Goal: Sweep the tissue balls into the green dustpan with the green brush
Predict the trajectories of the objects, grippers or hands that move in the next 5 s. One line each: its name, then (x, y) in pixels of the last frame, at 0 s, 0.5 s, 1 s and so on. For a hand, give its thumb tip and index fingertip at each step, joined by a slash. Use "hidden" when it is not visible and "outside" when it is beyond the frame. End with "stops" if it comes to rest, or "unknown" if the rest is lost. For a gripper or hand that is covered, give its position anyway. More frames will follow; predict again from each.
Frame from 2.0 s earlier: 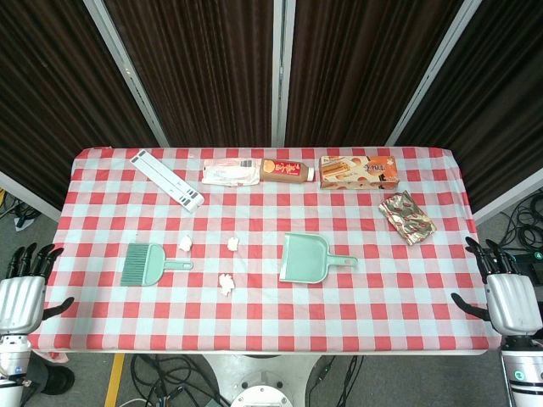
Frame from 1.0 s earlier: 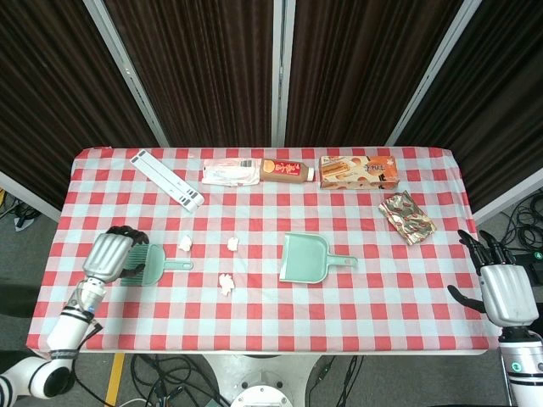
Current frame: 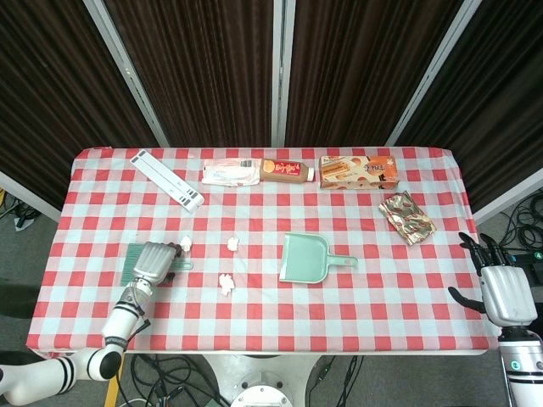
green brush: (151, 265) (151, 265) (151, 265) (155, 260) (155, 256) (154, 256) (154, 256) (155, 256) (165, 246) (178, 241) (196, 240)
green dustpan: (311, 259) (311, 259) (311, 259) (311, 259) (311, 259) (311, 259) (311, 259) (308, 254) (296, 248) (284, 248) (275, 249)
left robot hand: (173, 276)/(180, 254) (174, 273)/(180, 254) (174, 270)/(176, 256) (175, 264)/(176, 250) (174, 257)/(174, 245) (173, 258)/(173, 245) (174, 258)/(174, 246) (175, 258)/(175, 246) (182, 243)/(181, 231) (193, 237)/(192, 226) (210, 236)/(209, 225)
right robot hand: (450, 288)/(460, 233) (451, 289)/(462, 234) (451, 290)/(462, 236) (414, 288)/(412, 249) (368, 278)/(360, 251) (349, 271)/(340, 247) (342, 270)/(335, 249) (339, 266)/(333, 250) (327, 253)/(321, 237) (315, 251)/(307, 237) (306, 252)/(298, 238)

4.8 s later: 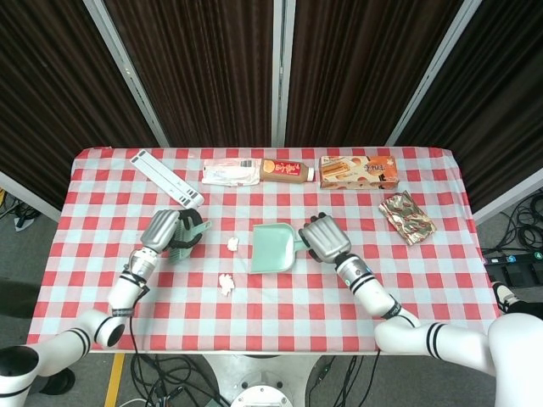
green brush: (186, 238) (211, 242) (233, 247) (222, 247) (221, 260) (227, 267) (243, 262) (257, 256) (243, 249) (215, 244) (180, 242)
green dustpan: (279, 248) (268, 250) (260, 249) (262, 252) (270, 264) (271, 272) (266, 272) (265, 269) (273, 260) (277, 259) (277, 259)
white tissue ball: hidden hidden hidden (243, 261) (249, 273) (250, 281) (255, 276) (267, 272) (267, 255) stops
white tissue ball: (232, 244) (232, 244) hidden (245, 248) (251, 259) (251, 266) (260, 268) (271, 265) (276, 260) (282, 258) (283, 258)
white tissue ball: (227, 284) (227, 284) (227, 284) (228, 286) (231, 286) (234, 285) (248, 284) (264, 281) (269, 272) (273, 271) (274, 271)
left robot hand: (200, 236)/(199, 224) (225, 237)/(224, 226) (244, 239)/(243, 227) (232, 237)/(230, 226) (229, 250)/(227, 238) (235, 258)/(233, 246) (249, 255)/(246, 243) (262, 248)/(258, 236) (250, 242)/(246, 229) (226, 241)/(224, 228) (191, 245)/(194, 230)
right robot hand: (310, 251)/(303, 237) (300, 254)/(292, 240) (292, 254)/(285, 239) (294, 257)/(289, 243) (302, 266)/(297, 253) (303, 272)/(298, 259) (298, 272)/(293, 259) (296, 270)/(294, 257) (304, 264)/(303, 251) (314, 269)/(301, 230) (349, 261)/(338, 210)

